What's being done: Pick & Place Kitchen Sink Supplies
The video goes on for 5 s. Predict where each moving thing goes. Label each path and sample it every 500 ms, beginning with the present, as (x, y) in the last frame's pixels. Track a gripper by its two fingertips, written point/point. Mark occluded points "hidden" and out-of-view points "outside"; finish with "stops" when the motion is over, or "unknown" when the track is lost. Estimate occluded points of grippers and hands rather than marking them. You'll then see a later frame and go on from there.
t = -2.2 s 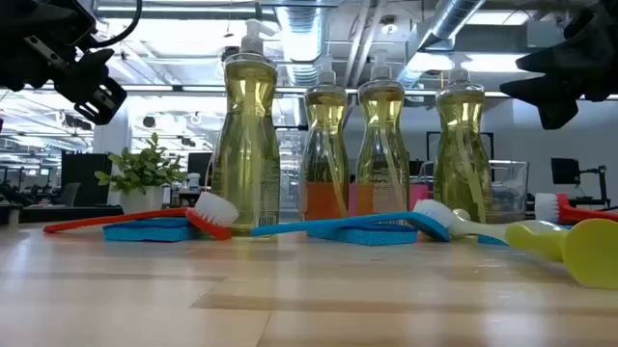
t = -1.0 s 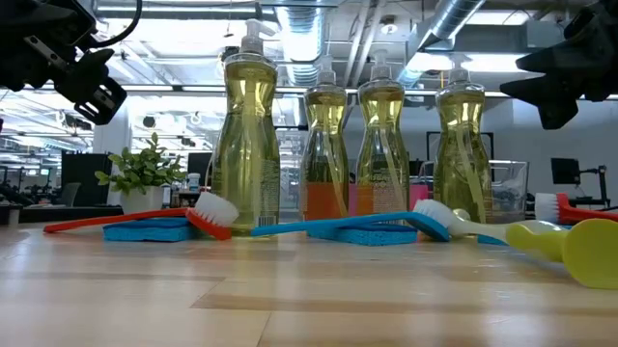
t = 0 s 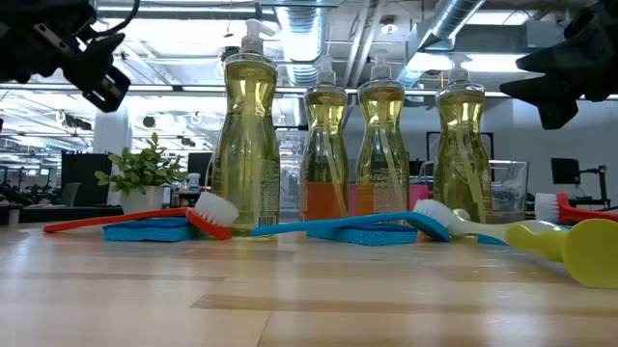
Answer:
robot's left gripper: (122, 37)/(88, 2) (147, 43)/(124, 14) (145, 5)/outside (153, 13)/outside (180, 37)/(167, 9) (222, 62)/(214, 39) (229, 67)/(222, 42) (240, 52)/(237, 29) (270, 64)/(266, 41) (276, 60)/(271, 37) (275, 55)/(272, 42)
robot's right gripper: (513, 71)/(501, 91) (513, 71)/(501, 91) (512, 64)/(500, 86) (503, 57)/(495, 81) stops

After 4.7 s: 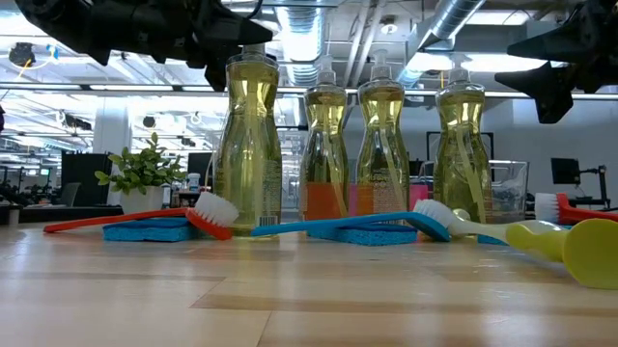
yellow dish soap bottle: (250, 140) (251, 140) (251, 138) (252, 115) (245, 76) (232, 31) (220, 12) (217, 0) (227, 0) (241, 32) (251, 82)
robot's left gripper: (276, 59)/(271, 37) (275, 54)/(273, 44) (275, 48)/(273, 38) (270, 25)/(268, 13) outside outside outside outside outside outside (257, 27)/(262, 23)

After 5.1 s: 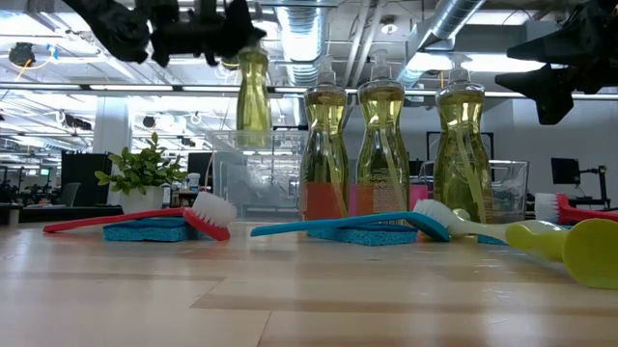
yellow dish soap bottle: (253, 93) (261, 125) (266, 145) (268, 154) (267, 159) (268, 160) (266, 164) stops
robot's left gripper: (261, 38)/(266, 34) (268, 70)/(272, 67) (273, 85)/(277, 81) (276, 96)/(281, 93) (276, 98)/(281, 95) (274, 103)/(280, 99) (270, 104)/(277, 100) (271, 105)/(279, 100) (266, 105)/(277, 102) (264, 67)/(272, 59) (289, 26)/(283, 7)

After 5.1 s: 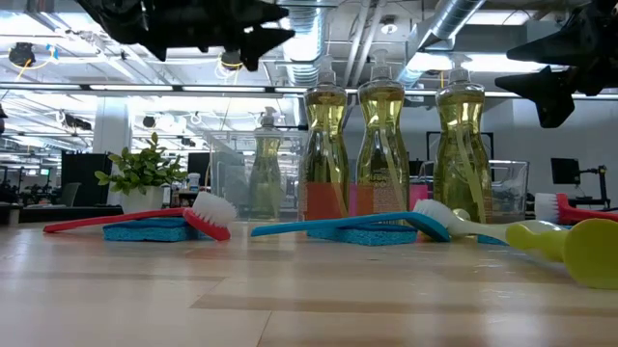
robot's left gripper: (294, 34)/(288, 15) (309, 73)/(305, 56) (310, 71)/(306, 54) (310, 71)/(307, 54) (311, 70)/(310, 54) (317, 77)/(317, 63) (327, 76)/(327, 61) (335, 76)/(336, 62) (335, 78)/(336, 66) (333, 87)/(334, 76) (333, 86)/(334, 78)

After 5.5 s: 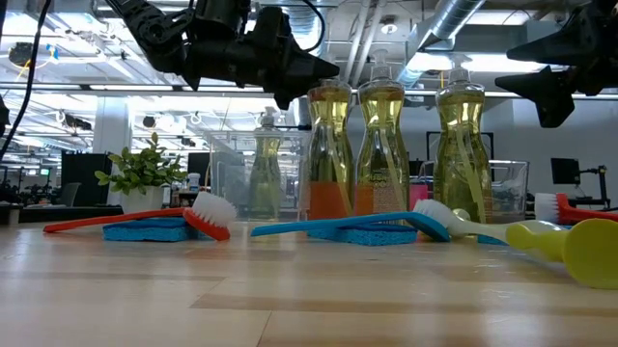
yellow dish soap bottle: (328, 149) (323, 113) (309, 67) (281, 36) (264, 54) (270, 111) (275, 141) (279, 153) (279, 161) (278, 166) (277, 167)
robot's left gripper: (337, 79)/(337, 71) (327, 43)/(326, 33) (303, 2)/outside outside (258, 3)/outside (277, 66)/(281, 61) (286, 92)/(290, 88) (288, 104)/(292, 100) (287, 111)/(291, 107) (287, 111)/(294, 104) (289, 112)/(296, 104)

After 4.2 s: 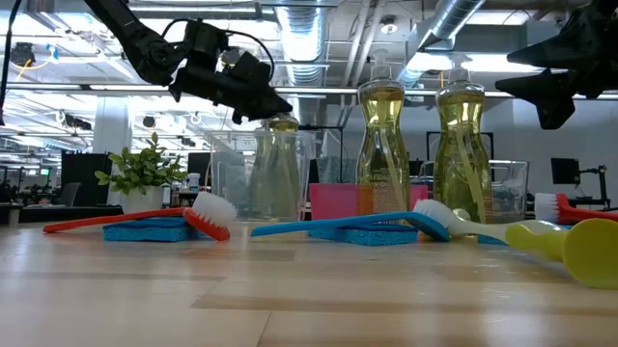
robot's left gripper: (287, 112)/(291, 107) (289, 110)/(296, 103) (288, 115)/(296, 108) (278, 109)/(285, 103) (274, 112)/(281, 107) (256, 102)/(263, 99) (268, 65)/(269, 53) (313, 49)/(311, 33) (344, 66)/(344, 52) (366, 68)/(369, 53) (378, 77)/(382, 62)

